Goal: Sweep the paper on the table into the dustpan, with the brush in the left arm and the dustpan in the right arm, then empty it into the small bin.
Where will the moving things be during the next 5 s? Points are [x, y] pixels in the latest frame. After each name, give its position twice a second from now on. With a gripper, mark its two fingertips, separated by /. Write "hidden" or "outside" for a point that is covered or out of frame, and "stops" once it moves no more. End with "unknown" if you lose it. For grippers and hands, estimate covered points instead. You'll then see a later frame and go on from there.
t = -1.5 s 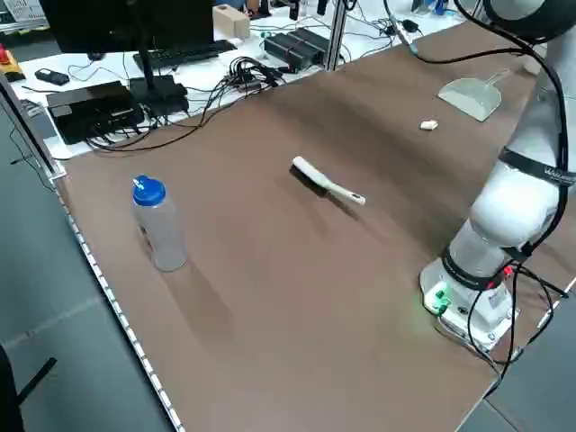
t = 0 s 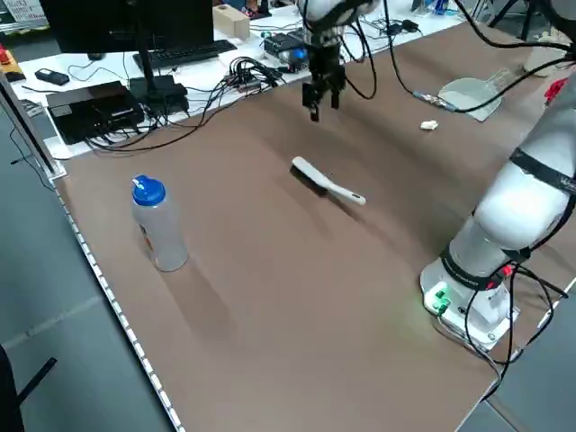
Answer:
white hand brush with black bristles: [326, 181] [326, 181] [326, 181] [326, 181] [326, 181] [322, 180] [319, 178] [321, 163] [335, 138] [355, 127] [368, 122]
robot's left gripper: [336, 109]/[318, 121] [348, 149]/[331, 161] [356, 172]/[340, 185] [355, 186]/[341, 199] [353, 191]/[342, 200] [351, 195]/[342, 201] [346, 195]/[342, 199] [343, 176]/[338, 179] [356, 146]/[350, 148] [378, 135]/[373, 137] [392, 135]/[387, 137]
robot's right gripper: outside outside outside outside outside outside outside [505, 9]/[522, 10] [502, 23]/[520, 26] [498, 37]/[518, 41] [497, 51]/[516, 55]

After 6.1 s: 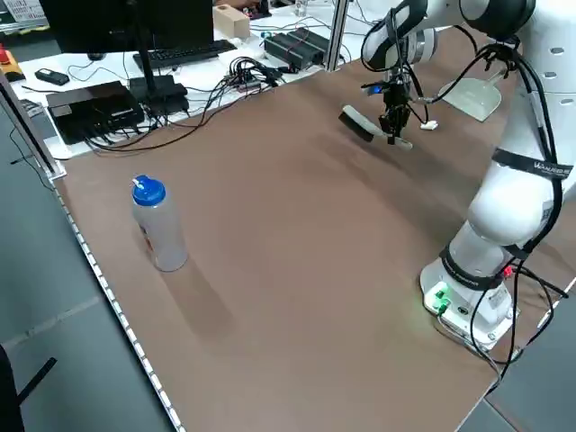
white hand brush with black bristles: [373, 128] [373, 128] [373, 128] [378, 126] [387, 126] [400, 127] [413, 128] [423, 129] [429, 129] [434, 129] [436, 128]
pale green dustpan: [472, 95] [470, 95] [468, 94] [466, 95] [464, 98] [460, 102] [457, 106] [453, 109] [450, 111] stops
robot's left gripper: [396, 141]/[391, 143] [395, 141]/[391, 143] [395, 141]/[391, 143] [396, 140]/[392, 143] [411, 136]/[406, 138] [433, 137]/[428, 139] [438, 140]/[432, 142] [444, 139]/[439, 140] [451, 145]/[446, 147] [452, 139]/[447, 140] [456, 140]/[452, 141]
robot's right gripper: [490, 70]/[507, 77] [491, 74]/[503, 79] [493, 76]/[500, 79] [492, 77]/[498, 79] [488, 80]/[494, 83] [484, 84]/[490, 87] [481, 88]/[487, 91] [480, 90]/[486, 93] stops

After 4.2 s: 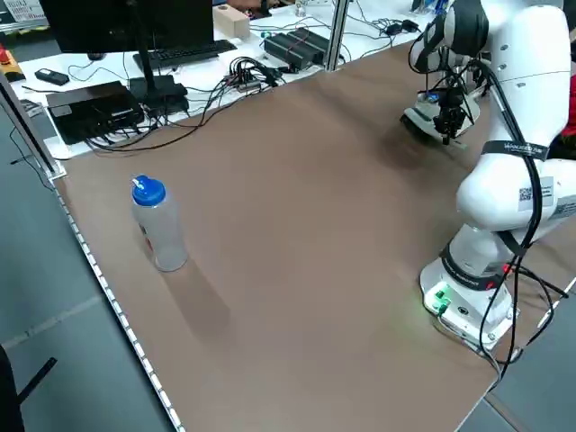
white hand brush with black bristles: [432, 130] [435, 129] [438, 128] [441, 126] [445, 123] stops
robot's left gripper: [451, 143]/[446, 144] [457, 140]/[452, 141] [456, 138]/[452, 139] [462, 139]/[457, 141] [468, 131]/[463, 132] [476, 130]/[472, 132] [473, 128]/[469, 129] [473, 136]/[469, 138] [473, 134]/[469, 136] [483, 131]/[479, 133] [482, 130]/[478, 132]

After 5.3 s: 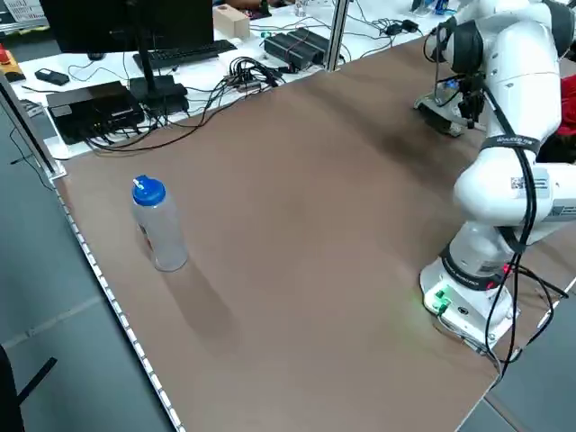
white hand brush with black bristles: [449, 120] [424, 100] [395, 102] [366, 110] [340, 118] [328, 128] [323, 137] [324, 146] [325, 154] [325, 159] [325, 161]
pale green dustpan: [449, 112] [452, 108] [454, 99] [455, 88] [459, 76] [473, 62] hidden hidden hidden hidden hidden
crumpled white paper: hidden [459, 112] [459, 104] [459, 93] [459, 84] hidden hidden hidden hidden hidden hidden
robot's left gripper: [474, 126]/[471, 128] [450, 108]/[447, 109] [407, 107]/[403, 108] [372, 117]/[367, 119] [364, 134]/[359, 135] [346, 142]/[340, 144] [346, 161]/[340, 163] [347, 169]/[340, 172] [347, 171]/[341, 173] [349, 172]/[342, 175] [349, 175]/[343, 178]
robot's right gripper: [478, 93]/[484, 96] [480, 91]/[486, 94] [486, 78]/[492, 80] [492, 70]/[497, 73] [500, 64]/[502, 67] [517, 48]/[520, 50] [536, 37]/[538, 39] [548, 31]/[548, 32] [553, 28]/[550, 29] [562, 18]/[558, 19] [574, 14]/[569, 13]

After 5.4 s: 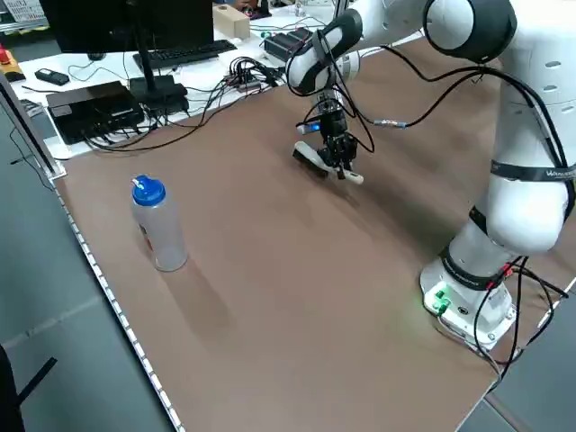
robot's left gripper: [349, 175]/[343, 178] [349, 175]/[343, 177] [349, 175]/[343, 178] [350, 175]/[344, 177] [352, 174]/[346, 176] [353, 178]/[347, 180] [353, 177]/[346, 180] [354, 176]/[345, 180] [351, 152]/[331, 160] [332, 101]/[312, 111] [329, 81]/[310, 90]
robot's right gripper: outside/[571, 11] outside/[574, 8] outside/[572, 15] outside outside outside outside outside outside outside outside

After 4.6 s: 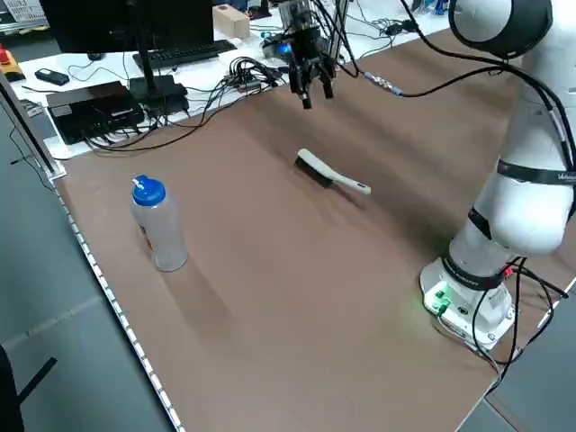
pale green dustpan: hidden hidden hidden hidden hidden [481, 9] [477, 28] [472, 48] [467, 67] [472, 69] [477, 70]
robot's left gripper: [329, 96]/[310, 106] [329, 77]/[311, 86] [337, 53]/[319, 61] [346, 27]/[327, 34] [344, 9]/[321, 16] [343, 3]/[320, 11] [340, 10]/[317, 18] [334, 9]/[311, 18] [335, 6]/[312, 14] [343, 3]/[320, 12] [348, 3]/[324, 10]
robot's right gripper: outside outside outside outside outside outside [524, 8]/[528, 10] [506, 24]/[512, 26] [493, 42]/[501, 44] [500, 41]/[507, 43] [505, 42]/[512, 44]

